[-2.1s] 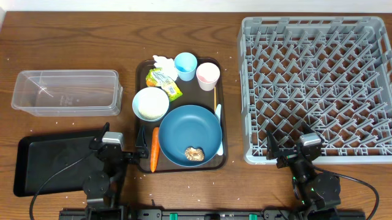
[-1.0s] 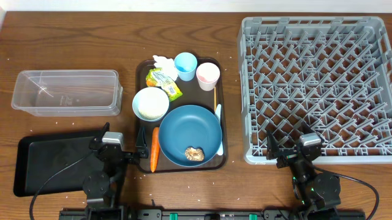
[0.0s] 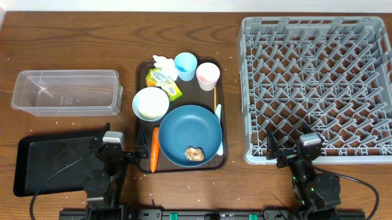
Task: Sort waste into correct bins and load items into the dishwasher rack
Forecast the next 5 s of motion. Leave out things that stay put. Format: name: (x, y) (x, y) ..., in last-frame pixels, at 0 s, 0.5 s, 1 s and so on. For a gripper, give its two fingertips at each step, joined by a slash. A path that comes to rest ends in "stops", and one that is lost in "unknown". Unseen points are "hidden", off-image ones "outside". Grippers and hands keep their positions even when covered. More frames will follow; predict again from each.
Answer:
robot's left gripper: (112, 123)/(144, 126) (112, 123)/(144, 126) (112, 124)/(144, 126) (112, 124)/(144, 126) (114, 121)/(146, 125) (114, 122)/(145, 122) (114, 104)/(145, 99) (129, 91)/(159, 87) (149, 58)/(177, 57) (160, 64)/(182, 64) (172, 67)/(176, 67)
robot's right gripper: (268, 130)/(300, 123) (268, 130)/(300, 123) (268, 130)/(300, 123) (268, 130)/(300, 123) (267, 130)/(299, 122) (269, 129)/(300, 122) (260, 97)/(292, 93) (268, 88)/(299, 89) (274, 87)/(306, 92) stops

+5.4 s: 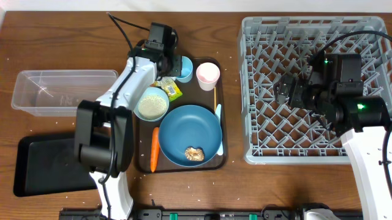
light blue cup: (183, 69) (190, 59) (200, 63) (208, 74) (208, 76) (205, 75) (229, 60) (315, 74) (360, 110) (358, 115) (353, 120)
robot's left gripper: (173, 66)/(174, 66) (173, 56)/(173, 56) (190, 57)/(190, 57) (200, 67)/(200, 67) (202, 68)/(202, 69) (200, 67)/(200, 69) (194, 57)/(199, 64) (179, 55)/(192, 58) (178, 56)/(191, 58) (177, 56)/(191, 58) (176, 62)/(194, 64)
robot's right gripper: (275, 87)/(306, 93) (268, 87)/(296, 89) (247, 87)/(263, 73) (233, 104)/(232, 70) (216, 104)/(216, 69) (208, 94)/(211, 71) (231, 78)/(238, 61) (315, 88)/(330, 92) (358, 116)/(372, 129) (353, 112)/(366, 126) (359, 91)/(375, 110)

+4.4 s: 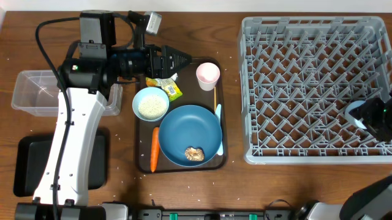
light blue cup: (358, 114) (354, 119) (350, 123) (350, 123) (350, 123) (350, 123) hidden hidden hidden hidden hidden
pink cup: (208, 76) (208, 76) (208, 76) (207, 76) (202, 77) (201, 67) (202, 66) (201, 69) (201, 71) (234, 72) (290, 71)
robot's left gripper: (177, 56)/(191, 58) (175, 60)/(192, 62) (181, 65)/(202, 71) (186, 66)/(201, 70) (194, 76)/(194, 76) (192, 66)/(193, 66) (194, 62)/(195, 62) (198, 68)/(198, 68) (198, 69)/(198, 69) (197, 63)/(198, 71) (187, 56)/(199, 62)
robot's right gripper: (354, 113)/(366, 126) (358, 94)/(374, 113) (325, 80)/(345, 92) (312, 82)/(333, 92) (312, 82)/(333, 92) (289, 84)/(311, 84) (238, 85)/(246, 65) (209, 101)/(210, 71) (206, 88)/(207, 67) (208, 85)/(212, 66) (270, 80)/(286, 71)

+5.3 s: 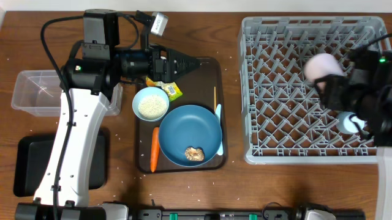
pink cup: (324, 71) (342, 92) (337, 92) (334, 92) (334, 95) (336, 96) (337, 95) (330, 100) stops
robot's left gripper: (186, 58)/(199, 63) (186, 59)/(199, 64) (186, 59)/(199, 64) (186, 59)/(199, 64) (186, 59)/(199, 64) (186, 59)/(199, 64) (186, 59)/(199, 64) (184, 60)/(198, 64) (143, 91)/(170, 90) (137, 104)/(157, 103) (142, 129)/(160, 128)
robot's right gripper: (324, 84)/(342, 87) (337, 94)/(353, 102) (334, 92)/(348, 100) (332, 93)/(346, 101) (331, 96)/(345, 105) (334, 96)/(348, 104) (333, 94)/(349, 103) (324, 80)/(344, 92) (282, 70)/(301, 70) (270, 78)/(288, 78) (272, 80)/(290, 81)

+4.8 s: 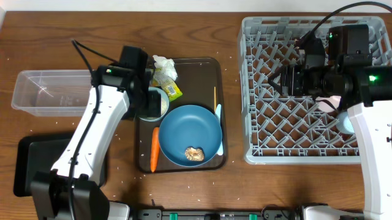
brown food scrap: (194, 154) (194, 154) (192, 157) (191, 158) (191, 158) (191, 158) (193, 159) (193, 159) (192, 159) (187, 152) (185, 153)
robot's left gripper: (139, 115)/(159, 115) (154, 141)/(167, 140) (156, 147)/(161, 147) (148, 146)/(161, 144) (190, 135)/(202, 138) (206, 147)/(218, 152) (214, 140)/(226, 144) (215, 139)/(227, 140) (219, 139)/(224, 140) (220, 138)/(221, 139) (220, 138)/(221, 138)
robot's right gripper: (271, 80)/(289, 81) (272, 80)/(291, 81) (272, 81)/(291, 81) (273, 81)/(293, 81) (274, 80)/(296, 80) (275, 80)/(296, 80) (275, 81)/(297, 81) (274, 81)/(297, 81) stops

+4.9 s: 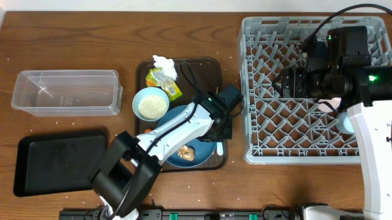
blue plate: (186, 136) (194, 134) (156, 126) (119, 119) (84, 117) (54, 138) (49, 129) (63, 149) (72, 130) (78, 122) (81, 114)
brown food scrap: (186, 153) (185, 152) hidden hidden hidden hidden hidden hidden (78, 145) (81, 140) (85, 130)
robot's left gripper: (219, 138)/(220, 138) (224, 133)/(224, 133) (220, 130)/(221, 130) (191, 108)/(192, 108) (100, 97)/(100, 96) (72, 114)/(73, 113) (75, 106)/(76, 105) (88, 122)/(88, 121) (97, 108)/(98, 108) (90, 100)/(91, 99) (81, 101)/(81, 101)

